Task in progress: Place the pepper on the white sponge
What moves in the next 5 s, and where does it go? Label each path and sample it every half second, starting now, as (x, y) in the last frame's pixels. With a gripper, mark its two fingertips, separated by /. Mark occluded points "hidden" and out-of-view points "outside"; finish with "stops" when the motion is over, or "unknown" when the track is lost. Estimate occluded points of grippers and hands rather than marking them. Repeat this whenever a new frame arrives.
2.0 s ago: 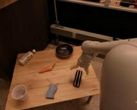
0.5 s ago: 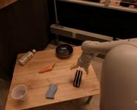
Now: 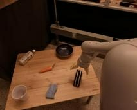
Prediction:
robot's right gripper: (71, 69)/(85, 73) (68, 69)/(82, 69) (67, 70)/(80, 66) (63, 67)/(75, 62) (51, 64)/(61, 57) (44, 65)/(53, 57) (45, 65)/(53, 56) (42, 66)/(47, 55) (42, 68)/(46, 58) (43, 72)/(46, 60) (45, 72)/(49, 62)

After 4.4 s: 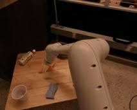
orange carrot-shaped pepper: (47, 69) (47, 69) (47, 69) (47, 69) (46, 69) (46, 69) (47, 66) (49, 75) (50, 83) (49, 89) (47, 89)
robot's right gripper: (42, 71)/(46, 60) (45, 72)/(48, 62) (45, 72)/(49, 62) (45, 73)/(49, 62) (46, 70)/(48, 65) (46, 69)/(47, 65) (48, 64)/(48, 63) (52, 72)/(52, 71) (56, 84)/(56, 83) (53, 86)/(53, 85) (49, 86)/(49, 85)

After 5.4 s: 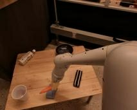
orange carrot-shaped pepper: (48, 89) (49, 91) (49, 92) (49, 93) (49, 92) (49, 91) (49, 91) (49, 91) (49, 91) (50, 92) (50, 92)
robot's right gripper: (51, 85)/(51, 85) (52, 87)/(52, 86) (52, 88)/(52, 87) (52, 89)/(51, 88) (52, 88)/(52, 88) (52, 88)/(52, 87) (53, 89)/(52, 85) (53, 89)/(52, 85) (53, 92)/(52, 82) (53, 93)/(52, 81) (53, 92)/(53, 81)

